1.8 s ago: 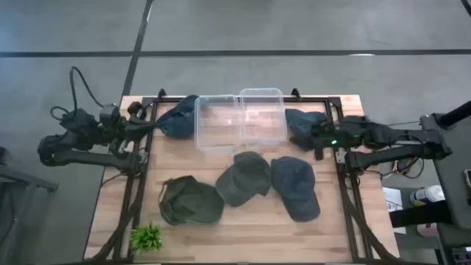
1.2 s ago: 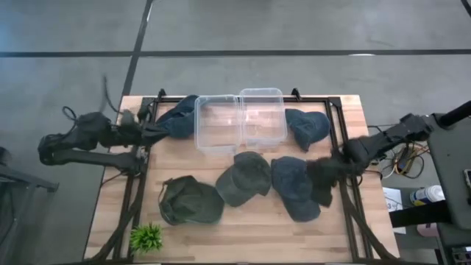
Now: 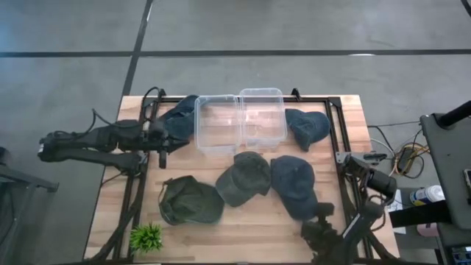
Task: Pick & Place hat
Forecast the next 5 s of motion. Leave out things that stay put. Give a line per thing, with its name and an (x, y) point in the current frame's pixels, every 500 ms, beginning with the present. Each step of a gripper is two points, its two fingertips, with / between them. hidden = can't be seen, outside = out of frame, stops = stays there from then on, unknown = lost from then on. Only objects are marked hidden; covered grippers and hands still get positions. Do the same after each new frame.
navy baseball cap: (295, 186) (291, 179) (291, 180) (294, 137) (294, 115) (286, 123) (274, 132) (261, 140) (256, 141) (252, 142) (261, 127)
robot's left gripper: (194, 145)/(194, 145) (200, 147)/(200, 147) (204, 143)/(204, 143) (207, 143)/(207, 143) (229, 138)/(229, 138) (250, 126)/(250, 126) (263, 133)/(263, 133) (261, 141)/(261, 141) (241, 136)/(241, 136) (241, 139)/(241, 139) (240, 134)/(240, 134)
robot's right gripper: (311, 221)/(313, 208) (301, 201)/(305, 193) (300, 191)/(300, 190) (319, 148)/(319, 148) (329, 118)/(329, 118) (320, 129)/(320, 129) (296, 136)/(296, 136) (272, 145)/(272, 145) (275, 141)/(275, 141) (268, 145)/(268, 145) (278, 132)/(278, 132)

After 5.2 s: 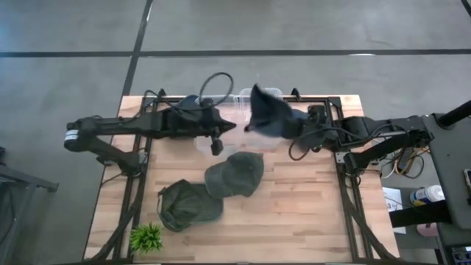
navy baseball cap: (269, 116) (265, 117) (263, 119) (265, 125) (266, 130) (266, 135) (264, 141) (261, 141) stops
gray-green baseball cap: (235, 175) (235, 175) (235, 175) (235, 175) (236, 176) (236, 180) (237, 187) stops
clear plastic bin: (263, 118) (262, 118) (261, 118) (261, 118) (261, 120) (262, 128) stops
robot's left gripper: (235, 124)/(235, 124) (224, 115)/(224, 115) (222, 122)/(222, 122) (222, 122)/(222, 122) (222, 122)/(222, 122) (222, 122)/(222, 122) (222, 122)/(222, 122) (218, 127)/(218, 127) (210, 148)/(210, 148) (212, 151)/(212, 151) (219, 155)/(219, 155)
robot's right gripper: (286, 119)/(286, 119) (284, 121)/(284, 121) (269, 131)/(269, 131) (274, 134)/(274, 134) (270, 139)/(275, 141) (263, 147)/(269, 141) (282, 153)/(288, 151) (265, 145)/(264, 138) (252, 139)/(248, 133) (258, 145)/(253, 140) (264, 143)/(263, 142)

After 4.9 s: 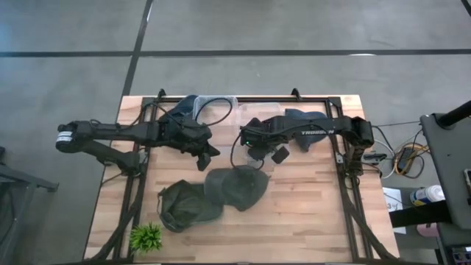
navy baseball cap: (260, 143) (262, 131) (258, 134) (255, 136) (253, 137) (252, 139) (252, 143) (250, 146) (253, 145) (267, 143) (266, 140)
clear plastic bin: (260, 132) (263, 126) (265, 124) (263, 124) (262, 124) (262, 124) (261, 126) (258, 130) (260, 129) (266, 126) (268, 125)
clear plastic bin: (215, 124) (213, 124) (213, 124) (211, 124) (209, 124) (208, 124) stops
robot's left gripper: (220, 154)/(220, 154) (219, 152)/(219, 152) (218, 155)/(218, 155) (217, 156)/(217, 156) (217, 156)/(217, 156) (218, 156)/(218, 156) (219, 155)/(219, 155) (222, 157)/(222, 157) (237, 158)/(237, 158) (265, 157)/(265, 157) (249, 157)/(249, 157)
robot's right gripper: (262, 144)/(261, 142) (267, 133)/(267, 133) (257, 135)/(257, 134) (242, 142)/(246, 141) (240, 144)/(248, 141) (252, 145)/(258, 139) (245, 148)/(247, 146) (243, 155)/(247, 149) (261, 153)/(267, 144) (275, 154)/(282, 146) (283, 148)/(291, 140)

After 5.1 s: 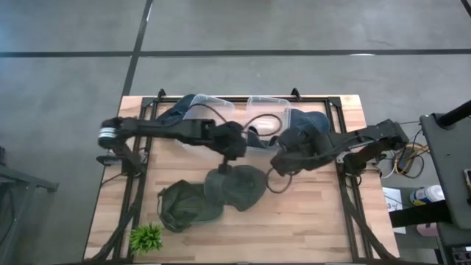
navy baseball cap: (266, 140) (265, 139) (272, 138) (273, 138) (269, 135) (267, 133) (267, 131) stops
robot's right gripper: (280, 146)/(287, 139) (267, 144)/(272, 142) (260, 149)/(262, 148) (286, 136)/(291, 133) (292, 145)/(296, 145) (291, 123)/(295, 122) (312, 155)/(318, 153) (320, 126)/(325, 128) (324, 115)/(328, 117) (326, 124)/(330, 127) (302, 99)/(306, 102)

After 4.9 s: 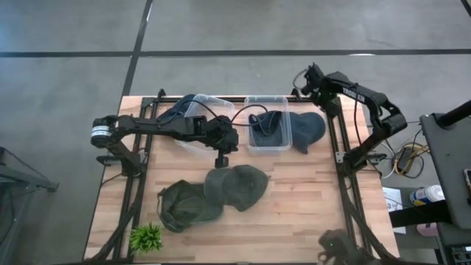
navy baseball cap: (266, 129) (266, 129) (266, 129) (266, 129) (265, 128) (261, 126) (255, 122) stops
navy baseball cap: (304, 130) (304, 130) (304, 130) (304, 130) (304, 130) (302, 131) (296, 132) (299, 131) (287, 134) (263, 147) (255, 161)
clear plastic bin: (268, 124) (268, 124) (268, 124) (268, 124) (266, 124) (262, 122) (256, 117) stops
robot's left gripper: (237, 150)/(237, 150) (236, 150)/(236, 150) (235, 150)/(235, 150) (235, 150)/(235, 150) (235, 150)/(235, 150) (235, 150)/(235, 150) (235, 150)/(235, 150) (242, 146)/(242, 146) (260, 142)/(260, 142) (266, 142)/(266, 142) (260, 162)/(260, 162)
robot's right gripper: (313, 105)/(317, 108) (302, 115)/(307, 115) (296, 120)/(299, 119) (297, 124)/(300, 123) (293, 125)/(303, 120) (289, 131)/(298, 125) (295, 127)/(295, 127) (305, 122)/(305, 122) (304, 119)/(304, 119) (267, 148)/(267, 148) (264, 156)/(266, 155)

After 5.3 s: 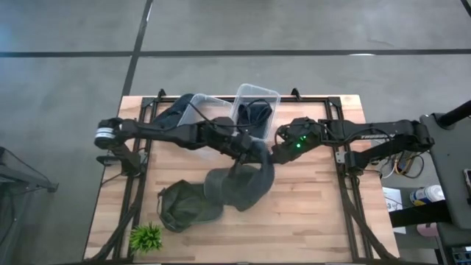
navy baseball cap: (256, 170) (258, 172) (274, 178) (288, 191) (305, 209) (305, 209) (305, 209) (305, 209) (305, 209) (300, 196) (277, 137)
robot's left gripper: (264, 162)/(264, 162) (266, 162)/(266, 162) (279, 173)/(279, 173) (295, 199)/(295, 199) (285, 196)/(285, 196) (264, 197)/(264, 197) (252, 182)/(252, 182) (245, 168)/(245, 168) (242, 166)/(242, 166) (238, 156)/(238, 156) (231, 156)/(231, 156)
robot's right gripper: (265, 162)/(268, 161) (270, 170)/(272, 168) (286, 175)/(289, 173) (310, 169)/(313, 169) (316, 188)/(320, 185) (309, 196)/(312, 192) (303, 176)/(305, 173) (300, 186)/(303, 177) (295, 193)/(297, 189) (290, 184)/(290, 184) (296, 129)/(296, 129)

